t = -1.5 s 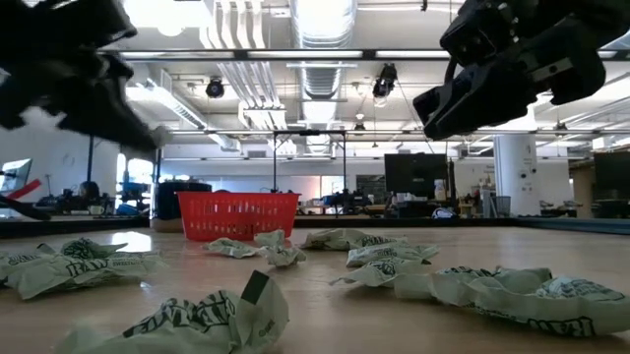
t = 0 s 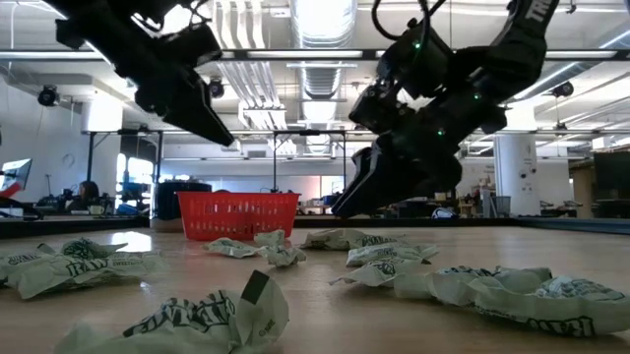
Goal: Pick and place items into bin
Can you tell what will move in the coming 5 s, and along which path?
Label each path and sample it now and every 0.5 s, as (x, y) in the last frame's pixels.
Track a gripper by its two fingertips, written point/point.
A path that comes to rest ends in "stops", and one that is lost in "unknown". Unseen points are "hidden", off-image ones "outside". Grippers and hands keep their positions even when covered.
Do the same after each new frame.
crumpled green sweetener packet: (333, 237) (334, 234) (326, 226) (314, 192) (281, 152) hidden hidden hidden hidden hidden hidden
robot's left gripper: (228, 139)/(227, 142) (209, 113)/(203, 110) (200, 110)/(192, 104) (154, 136)/(140, 129) (145, 168)/(130, 167) (150, 168)/(135, 165) (202, 192)/(189, 200) (229, 230)/(219, 236) (224, 237)/(218, 240) (228, 234)/(221, 238) (226, 233)/(213, 239)
robot's right gripper: (339, 216)/(334, 215) (343, 237)/(339, 235) (341, 240)/(340, 239) (326, 196)/(326, 196) (289, 157)/(289, 157) (265, 179)/(265, 178) (303, 158)/(300, 157) (352, 148)/(346, 149) (363, 158)/(358, 158) stops

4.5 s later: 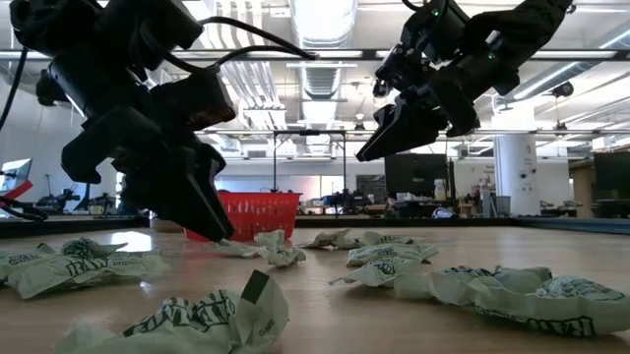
crumpled green sweetener packet: (232, 249) (232, 248) (235, 248) (237, 247) (244, 231) (232, 180) hidden hidden hidden hidden hidden
robot's left gripper: (228, 234)/(221, 238) (226, 233)/(213, 239) (231, 248)/(215, 258) (224, 246)/(213, 254) (224, 232)/(223, 232) (218, 164)/(218, 165) (219, 174)/(218, 183) (221, 144)/(220, 154) (216, 142)/(214, 150) stops
robot's right gripper: (364, 159)/(359, 160) (364, 159)/(359, 160) (365, 161)/(359, 161) (373, 171)/(367, 171) (374, 173)/(368, 173) (372, 171)/(366, 171) (371, 165)/(364, 165) (378, 201)/(366, 200) (401, 216)/(383, 219) (401, 250)/(385, 250) (393, 250)/(391, 250)

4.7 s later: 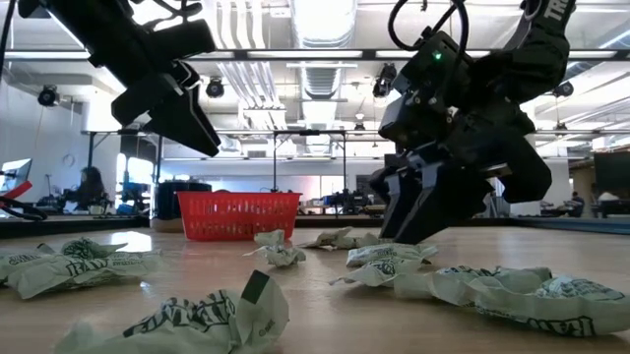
crumpled green sweetener packet: (383, 241) (390, 235) (309, 117) (263, 151) hidden hidden hidden hidden hidden hidden hidden
crumpled green sweetener packet: (87, 251) (87, 251) (87, 251) (87, 251) (87, 251) (87, 251) (87, 251) (107, 224) (127, 197) (194, 166) hidden
robot's left gripper: (216, 142)/(214, 150) (215, 140)/(213, 149) (205, 126)/(200, 132) (185, 119)/(176, 122) (180, 128)/(171, 130) (144, 181)/(114, 179) (116, 235)/(81, 240) (92, 249)/(70, 252) (107, 217)/(105, 217) (207, 147)/(207, 148) (213, 168)/(213, 171)
robot's right gripper: (398, 251)/(385, 250) (394, 239)/(394, 239) (312, 122)/(311, 122) (263, 156)/(263, 156) (258, 168)/(258, 165) (298, 190)/(289, 188) (331, 211)/(320, 211) (338, 203)/(329, 203) (338, 204)/(331, 204) (343, 209)/(337, 209) (361, 227)/(355, 226)

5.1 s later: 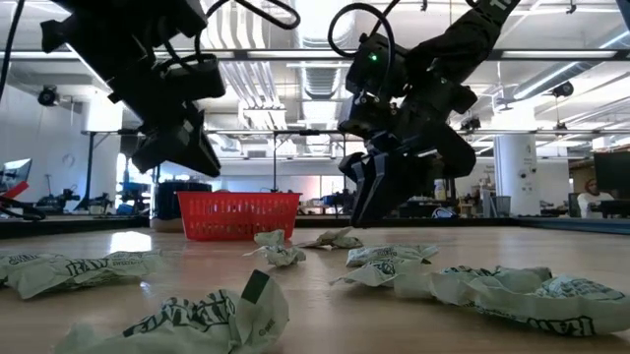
crumpled green sweetener packet: (345, 243) (345, 243) (343, 241) (342, 240) (323, 218) (291, 182) (272, 161) hidden hidden hidden hidden
crumpled green sweetener packet: (327, 238) (327, 238) (323, 236) (319, 234) (316, 234) stops
robot's left gripper: (216, 165)/(215, 170) (222, 154)/(222, 165) (225, 141)/(225, 151) (226, 120)/(227, 128) (222, 105)/(222, 111) (206, 102)/(199, 105) (179, 102)/(165, 100) (79, 135)/(43, 119) outside outside outside
robot's right gripper: (362, 226)/(356, 226) (354, 231)/(342, 232) (362, 244)/(349, 243) (357, 246)/(357, 246) (366, 228)/(366, 228) (304, 151)/(304, 151) (282, 169)/(282, 168) (291, 179)/(289, 173) (301, 177)/(293, 174) (300, 174)/(293, 173) (304, 178)/(298, 178)

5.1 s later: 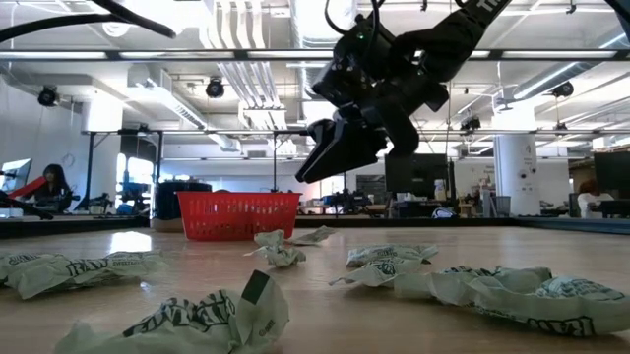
robot's left gripper: outside outside (144, 143)/(144, 143) (212, 151)/(212, 151) (235, 168)/(235, 171) (237, 150)/(236, 161) (228, 100)/(225, 103) (224, 93)/(220, 95) stops
robot's right gripper: (305, 179)/(299, 179) (309, 185)/(304, 184) (335, 189)/(330, 190) (363, 204)/(357, 205) (377, 217)/(371, 218) (338, 208)/(333, 208) (321, 210)/(314, 207) (320, 210)/(313, 208) (323, 213)/(314, 211) (319, 244)/(313, 239) (331, 251)/(327, 248)

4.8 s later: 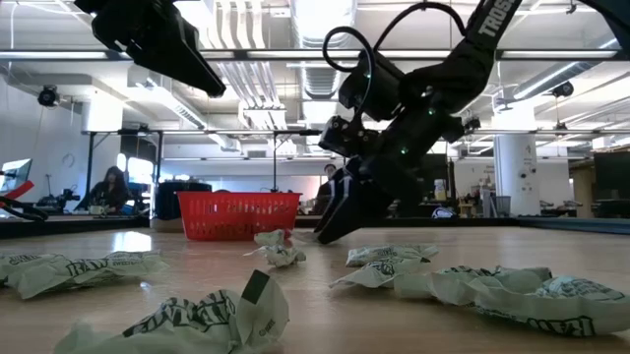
crumpled green sweetener packet: (311, 238) (331, 220) (302, 160) (258, 168) (263, 194) stops
crumpled green sweetener packet: (130, 262) (130, 262) (130, 262) (130, 262) (130, 262) (130, 262) (129, 262) (128, 262) (160, 211) (185, 171) hidden
robot's left gripper: (222, 90)/(218, 91) (221, 90)/(217, 92) (189, 116)/(181, 117) (175, 117)/(164, 116) (184, 115)/(172, 113) (166, 183)/(132, 185) (152, 233)/(113, 241) (130, 256)/(102, 263) (118, 260)/(115, 261) (200, 147)/(200, 147) (212, 164)/(212, 164)
robot's right gripper: (325, 249)/(319, 245) (347, 236)/(346, 235) (312, 166)/(312, 166) (267, 171)/(267, 171) (260, 171)/(261, 168) (337, 171)/(327, 172) (373, 169)/(363, 171) (376, 170)/(367, 172) (376, 171)/(368, 173) (378, 174)/(371, 176) (384, 182)/(377, 183)

